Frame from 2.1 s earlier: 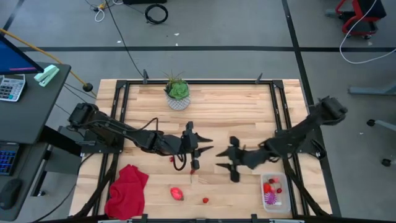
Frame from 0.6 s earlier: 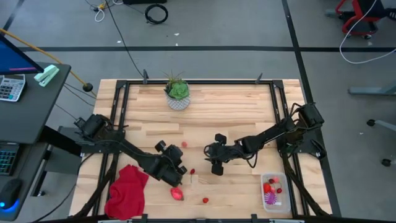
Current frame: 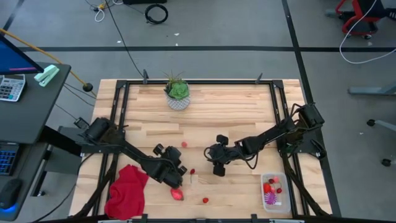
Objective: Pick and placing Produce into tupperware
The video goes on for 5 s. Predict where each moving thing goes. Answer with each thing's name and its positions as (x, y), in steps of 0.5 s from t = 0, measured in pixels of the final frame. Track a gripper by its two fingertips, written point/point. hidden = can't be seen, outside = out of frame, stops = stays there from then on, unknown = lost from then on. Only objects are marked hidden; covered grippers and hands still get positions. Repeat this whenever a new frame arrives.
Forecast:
robot's left gripper: (176, 152)/(179, 155) (177, 150)/(179, 151) (183, 147)/(183, 147) (197, 145)/(197, 145) (202, 147)/(202, 147) (204, 146)/(204, 147) (206, 145)/(206, 146) (208, 147)/(208, 147) (207, 147)/(208, 147) (208, 146)/(209, 148) (208, 144)/(210, 150)
robot's right gripper: (208, 160)/(208, 154) (208, 160)/(209, 154) (208, 160)/(209, 154) (204, 173)/(203, 166) (201, 165)/(201, 155) (198, 160)/(198, 149) (198, 161)/(198, 150) (198, 159)/(198, 150) (198, 156)/(198, 152) (201, 156)/(201, 152) (225, 162)/(225, 159)

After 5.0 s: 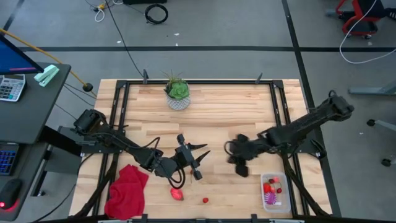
robot's left gripper: (208, 144)/(210, 150) (208, 144)/(210, 150) (208, 143)/(211, 148) (208, 142)/(211, 147) (205, 137)/(207, 143) stops
robot's right gripper: (229, 163)/(229, 160) (270, 186)/(271, 181) (274, 186)/(276, 178) (225, 177)/(225, 168) (200, 175)/(199, 166) (188, 179)/(188, 171) (192, 177)/(191, 170) (194, 172)/(194, 167) (195, 167)/(195, 167) (197, 168)/(197, 163) (202, 174)/(202, 166)

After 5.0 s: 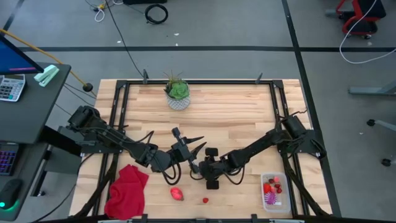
robot's right gripper: (202, 174)/(202, 166) (202, 169)/(202, 166) (236, 160)/(237, 158) (274, 179)/(276, 176) (259, 174)/(261, 168) (223, 193)/(222, 186) (211, 203)/(208, 195) (207, 201)/(204, 192) (208, 203)/(205, 194) (205, 202)/(203, 193) (204, 203)/(202, 195)

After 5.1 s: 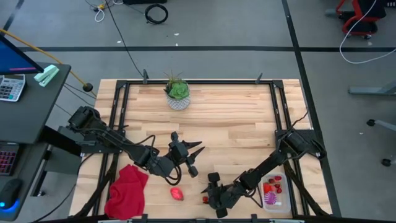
small red strawberry: (205, 199) (205, 198) (206, 195) hidden hidden (275, 191) (275, 190) stops
robot's left gripper: (202, 142)/(205, 147) (202, 142)/(205, 147) (202, 142)/(205, 147) (202, 142)/(205, 147) (202, 142)/(205, 147) (202, 142)/(204, 147) (202, 142)/(204, 147) (189, 135)/(193, 140) (177, 137)/(181, 141) stops
robot's right gripper: (203, 203)/(202, 194) (206, 201)/(205, 193) (205, 198)/(204, 193) (226, 194)/(226, 189) (269, 188)/(271, 183) (272, 187)/(275, 180) (228, 174)/(230, 166) (210, 154)/(212, 147) (192, 154)/(193, 147) (183, 144)/(184, 138) (183, 145)/(185, 139)

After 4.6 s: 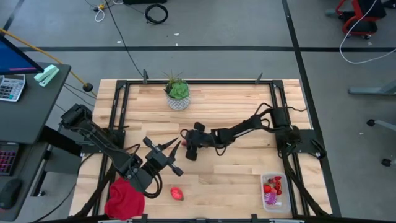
small pink fruit: (184, 144) (184, 144) (183, 143) hidden hidden hidden hidden hidden (275, 179) stops
robot's right gripper: (182, 144)/(184, 138) (183, 145)/(185, 139) (181, 144)/(182, 141) (192, 147)/(192, 144) (239, 182)/(239, 179) (276, 194)/(277, 190) (270, 193)/(272, 186) (225, 195)/(225, 186) (210, 192)/(209, 182) (188, 203)/(187, 192) (178, 197)/(178, 187)

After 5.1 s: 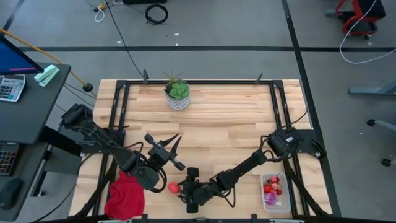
robot's right gripper: (177, 196)/(178, 186) (179, 195)/(179, 185) (183, 208)/(179, 197) (178, 200)/(175, 188) (185, 203)/(182, 191) (180, 202)/(175, 188) (174, 200)/(170, 186) (175, 196)/(173, 183) (178, 191)/(177, 182) (212, 186)/(212, 176) (258, 185)/(262, 175)

